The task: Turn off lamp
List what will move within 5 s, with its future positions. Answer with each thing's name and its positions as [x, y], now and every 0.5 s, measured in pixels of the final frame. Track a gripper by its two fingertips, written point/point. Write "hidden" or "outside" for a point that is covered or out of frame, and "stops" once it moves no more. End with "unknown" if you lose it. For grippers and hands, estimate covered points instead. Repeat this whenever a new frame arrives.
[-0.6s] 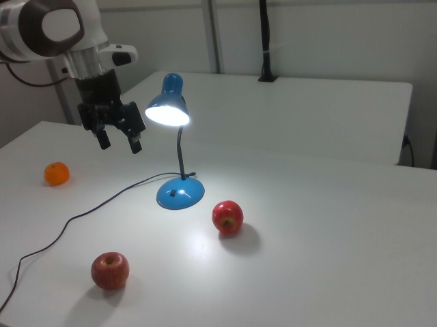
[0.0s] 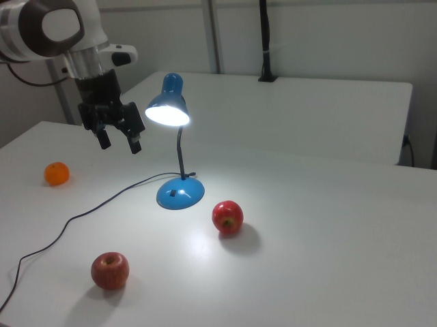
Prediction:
gripper: [137, 151]/[109, 148] [135, 155]/[116, 154] [127, 157]/[127, 157] [131, 161]/[131, 161] [147, 184]/[147, 184] [161, 200]/[161, 200] [170, 200]/[170, 200] [171, 196]/[171, 196] [173, 193]/[172, 193] [173, 193]/[173, 193] [170, 203]/[170, 203]

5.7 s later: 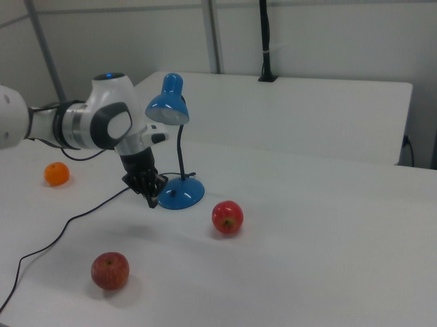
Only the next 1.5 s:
gripper: [155, 206]/[155, 206] [133, 178]/[133, 178] [123, 157]/[123, 157] [133, 156]/[120, 155]

